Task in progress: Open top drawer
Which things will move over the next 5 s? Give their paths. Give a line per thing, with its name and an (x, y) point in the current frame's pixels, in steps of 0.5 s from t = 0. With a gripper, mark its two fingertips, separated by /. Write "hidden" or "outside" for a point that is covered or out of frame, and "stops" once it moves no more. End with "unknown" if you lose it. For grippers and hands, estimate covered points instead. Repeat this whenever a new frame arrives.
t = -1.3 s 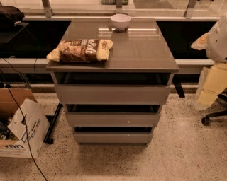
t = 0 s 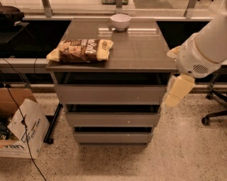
robot gripper: (167, 54)/(164, 108) (164, 61)/(159, 111) (161, 67)/(154, 114) (158, 75)/(148, 117) (154, 84)/(141, 120) (150, 84)/(136, 116) (145, 83)/(131, 111) (138, 80)/(125, 107) (132, 81)/(122, 105) (129, 87)/(125, 98) (127, 91)/(125, 98)

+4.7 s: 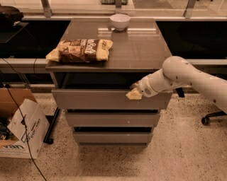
gray top drawer: (112, 92) (112, 93) (112, 95) (112, 95) (112, 95) (112, 97) (112, 98) (112, 100) (112, 100) (112, 100) (112, 102)
robot gripper: (128, 89)/(127, 95) (126, 92)/(124, 99) (124, 94)/(122, 103) (128, 88)/(123, 110) (130, 87)/(124, 115) (130, 96)/(126, 113) (129, 101)/(127, 112) (127, 104)/(127, 113) (126, 105)/(125, 115) (131, 102)/(128, 127) (131, 107)/(129, 126)

